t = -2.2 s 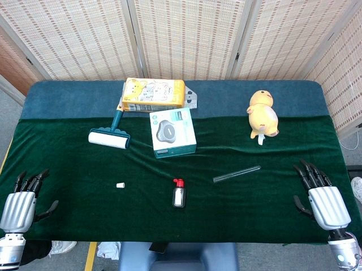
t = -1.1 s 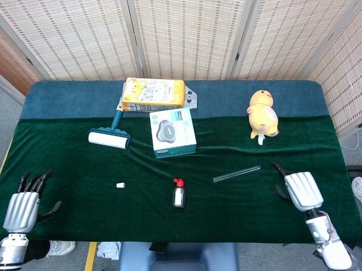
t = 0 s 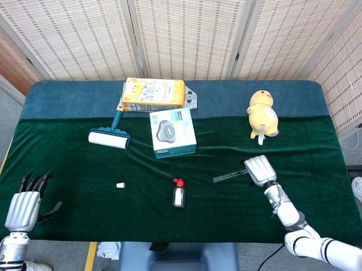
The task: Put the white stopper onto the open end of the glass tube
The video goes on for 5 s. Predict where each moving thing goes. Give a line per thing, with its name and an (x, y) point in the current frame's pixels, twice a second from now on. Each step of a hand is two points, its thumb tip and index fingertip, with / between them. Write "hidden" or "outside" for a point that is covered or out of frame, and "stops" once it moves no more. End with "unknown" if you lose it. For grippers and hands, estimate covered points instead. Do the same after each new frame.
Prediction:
white stopper: (120, 185) (120, 185) (120, 185) (120, 185) (120, 185) (120, 185) (120, 185) (119, 186) (111, 186) stops
clear glass tube: (237, 174) (237, 174) (237, 173) (244, 168) (258, 164) (262, 166) stops
left robot hand: (61, 203)/(53, 172) (60, 203)/(52, 171) (61, 201)/(53, 171) (70, 194)/(66, 167) (91, 186)/(94, 169) (110, 188)/(116, 177) (118, 190)/(125, 182) (116, 190)/(123, 183) (107, 191)/(113, 183) (103, 192)/(110, 184) (107, 193)/(111, 180)
right robot hand: (248, 181)/(241, 163) (242, 178)/(236, 167) (241, 175)/(237, 168) (247, 171)/(245, 163) (259, 168)/(259, 158) (263, 170)/(264, 160) stops

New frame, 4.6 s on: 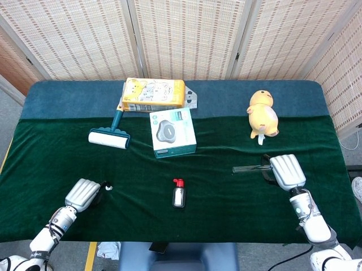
white stopper: (109, 187) (109, 187) (110, 186) (110, 187) (110, 187) (114, 179) (125, 175) (142, 176) (149, 179) stops
clear glass tube: (262, 168) (264, 167) (264, 167) (264, 167) (263, 168) (246, 170) (221, 173) (193, 176) (182, 178) stops
left robot hand: (102, 192)/(109, 184) (108, 193)/(111, 179) (109, 192)/(112, 179) (110, 190)/(111, 181) (110, 190)/(111, 182) (113, 183)/(114, 174) (123, 179)/(124, 170) (140, 181)/(141, 171) (147, 183)/(149, 173) stops
right robot hand: (263, 172)/(263, 162) (264, 171)/(264, 162) (265, 171)/(265, 161) (264, 171)/(264, 161) (264, 171)/(264, 162) (245, 174)/(244, 165) (219, 177)/(219, 168) (191, 180)/(191, 171) (180, 181)/(179, 172) stops

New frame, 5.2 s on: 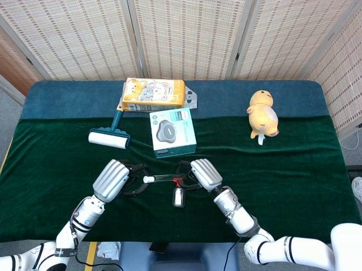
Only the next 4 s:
white stopper: (149, 180) (149, 180) (149, 180) (151, 180) (151, 181) (158, 177) (180, 170) (184, 171) (185, 172)
clear glass tube: (180, 177) (180, 178) (179, 178) (178, 178) (176, 178) (186, 174) (206, 168) (210, 171) (210, 170)
left robot hand: (147, 184)/(148, 174) (147, 184)/(148, 174) (147, 184)/(148, 174) (149, 185)/(150, 175) (150, 186)/(151, 176) (141, 187)/(147, 156) (125, 187)/(128, 151) (123, 188)/(124, 153) (116, 187)/(116, 152)
right robot hand: (179, 181)/(178, 172) (177, 181)/(176, 172) (176, 181)/(175, 172) (174, 182)/(172, 173) (172, 182)/(170, 174) (186, 177)/(185, 168) (208, 171)/(207, 163) (211, 174)/(210, 166) (215, 177)/(214, 159)

